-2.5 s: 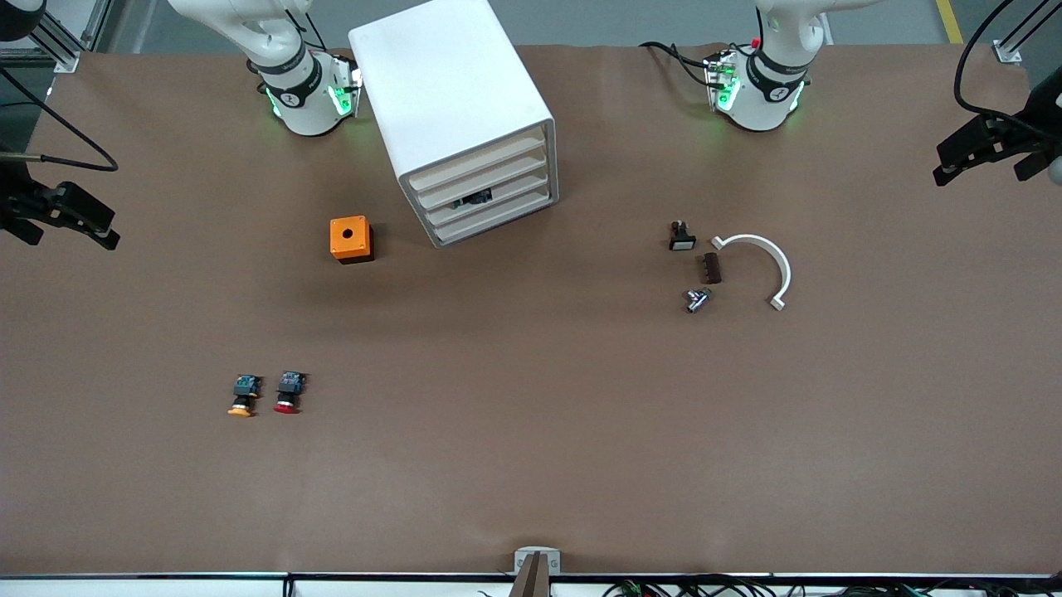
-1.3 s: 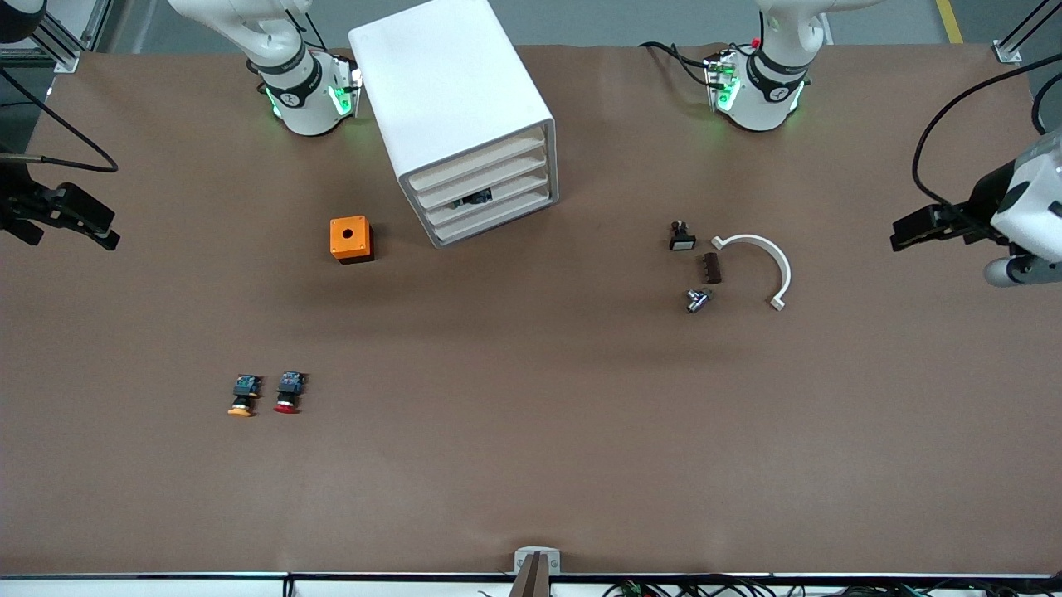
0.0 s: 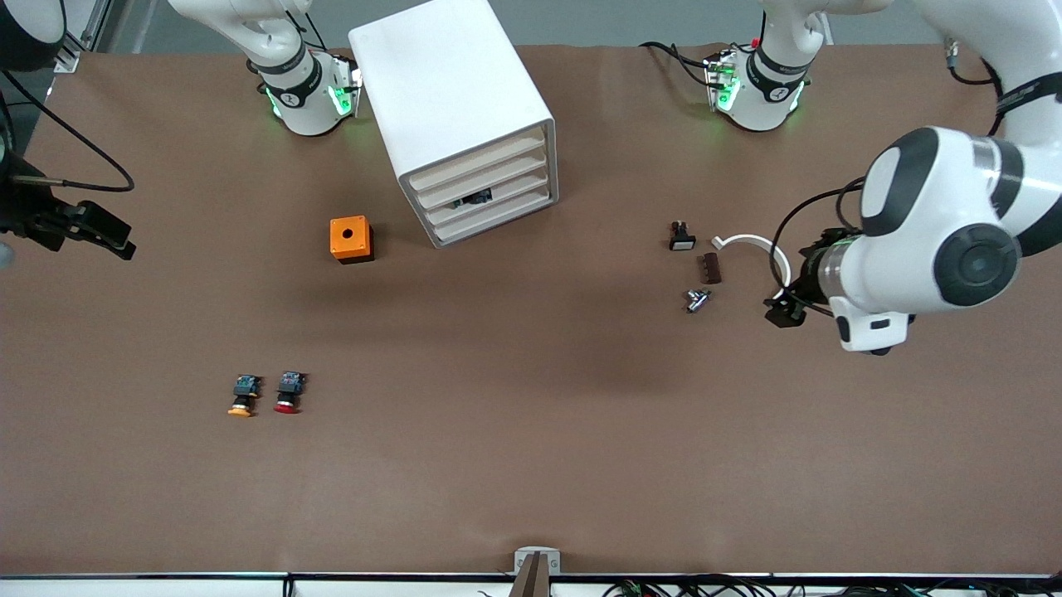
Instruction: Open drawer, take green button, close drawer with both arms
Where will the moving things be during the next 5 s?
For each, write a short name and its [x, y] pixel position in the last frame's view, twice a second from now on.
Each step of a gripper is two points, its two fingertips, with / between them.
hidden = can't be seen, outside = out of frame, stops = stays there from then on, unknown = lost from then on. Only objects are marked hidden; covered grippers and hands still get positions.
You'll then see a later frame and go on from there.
green push button: [470, 199] [470, 199] [470, 199] [470, 199] [470, 199] [470, 199] [471, 202] [475, 207] [479, 215] [491, 243] [499, 262]
white drawer: [461, 159] [461, 159] [461, 159] [461, 159] [461, 159] [461, 159] [463, 162] [465, 166] [469, 174] [482, 201] [491, 219]
robot's left gripper: [769, 303]/[800, 256] [694, 293]/[710, 242] [624, 267]/[633, 220] [591, 255]/[596, 213] [559, 235]/[563, 200] [527, 218]/[527, 193] [517, 202]/[514, 182] [511, 190]/[510, 184] [521, 216]/[520, 211] [541, 260]/[540, 252] [554, 292]/[552, 257]
robot's right gripper: [63, 245]/[130, 254] [97, 265]/[157, 277] [146, 282]/[200, 300] [228, 298]/[274, 320] [287, 304]/[329, 330] [325, 307]/[363, 337] [347, 313]/[383, 346] [364, 314]/[398, 350] [395, 309]/[426, 347] [417, 297]/[448, 336] [442, 280]/[472, 318]

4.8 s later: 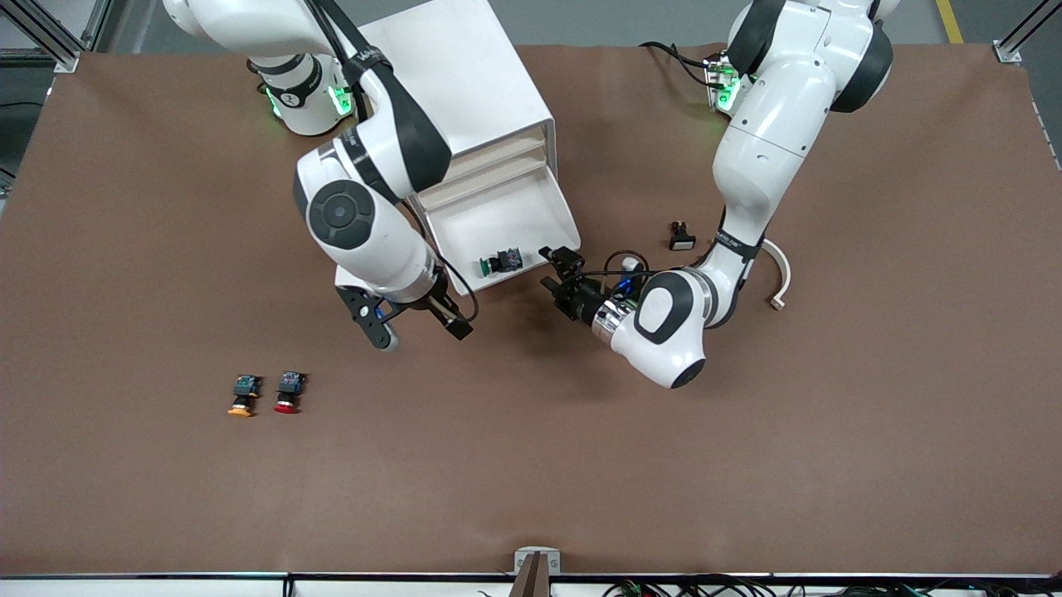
green push button: [499, 262] [499, 262] [499, 262] [499, 262] [499, 262] [501, 264] [469, 297] [412, 341] [358, 378] [339, 390] [338, 394]
white drawer: [491, 219] [492, 220] [493, 220] [493, 221] [493, 221] [493, 222] [493, 222] [493, 222] [493, 222] [492, 218] [473, 182]
robot's left gripper: [543, 276]/[541, 250] [604, 338]/[600, 298] [644, 366]/[641, 323] [680, 377]/[679, 331] [693, 375]/[695, 325] [692, 357]/[715, 313] [663, 348]/[691, 308] [605, 336]/[642, 307] [543, 314]/[582, 292] [514, 289]/[554, 271] [489, 249]/[528, 233]
robot's right gripper: [432, 288]/[462, 327] [458, 264]/[487, 302] [482, 248]/[507, 284] [494, 239]/[518, 273] [498, 246]/[517, 272] [502, 252]/[514, 269] [480, 273]/[498, 288] [402, 328]/[424, 337] [349, 362]/[373, 363] [317, 381]/[339, 378] [318, 390]/[340, 387]

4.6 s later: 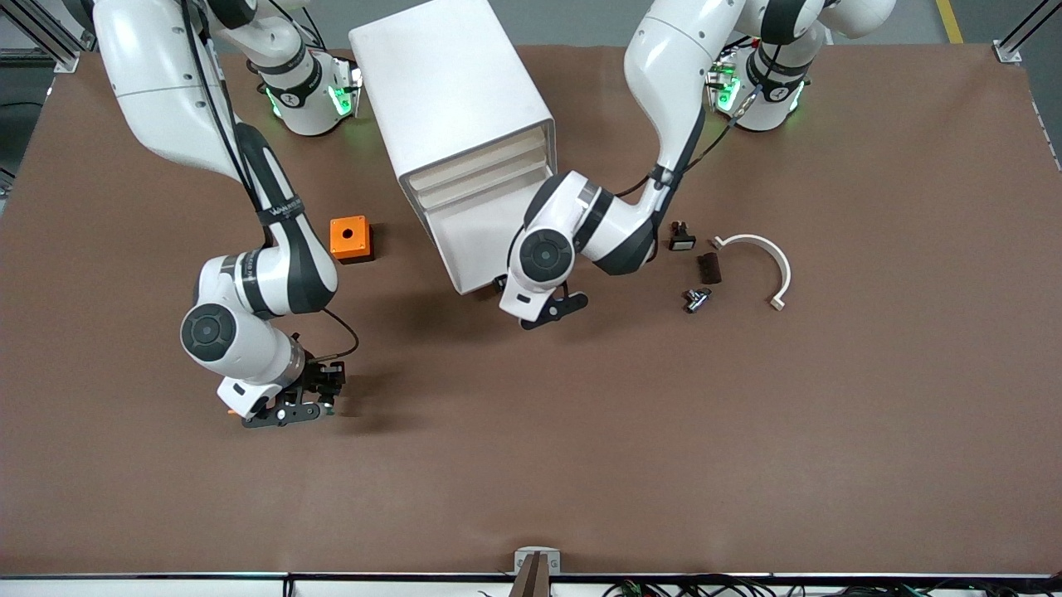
white drawer: [491, 217] [467, 171] [461, 159] stops
robot's left gripper: [510, 282]/[550, 265] [482, 238]/[519, 221] [473, 221]/[509, 202] [514, 281]/[549, 256] [578, 334]/[617, 306] [634, 362]/[676, 331] [668, 362]/[713, 331] [733, 346]/[783, 319] [816, 327]/[872, 304] [888, 299]/[950, 279] [929, 286]/[994, 268]
robot's right gripper: [314, 386]/[336, 383] [322, 389]/[343, 386] [303, 395]/[342, 391] [240, 392]/[289, 391] [183, 371]/[239, 371] [117, 325]/[179, 327] [79, 282]/[147, 284] [22, 242]/[98, 248] [28, 240]/[103, 248] [22, 254]/[93, 264] [11, 254]/[82, 264]

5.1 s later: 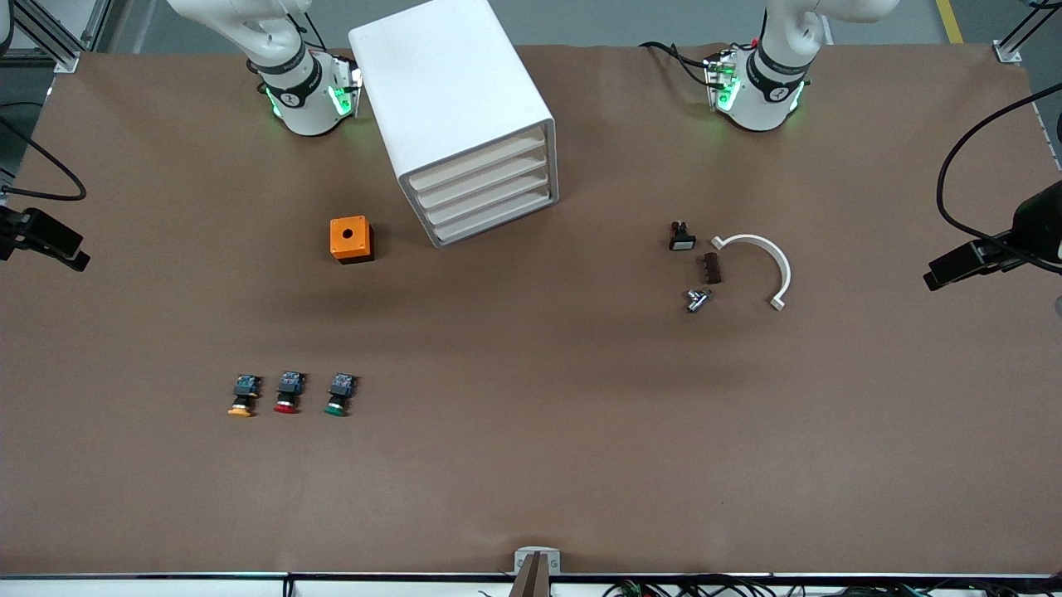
robot's left gripper: [930, 284]/[996, 267] [941, 264]/[1006, 247] [922, 233]/[986, 220] [917, 228]/[980, 216] [911, 227]/[974, 216] [909, 225]/[972, 215] [905, 202]/[968, 192] [896, 196]/[963, 186] [897, 192]/[968, 180] [894, 192]/[964, 175] [889, 195]/[957, 176]

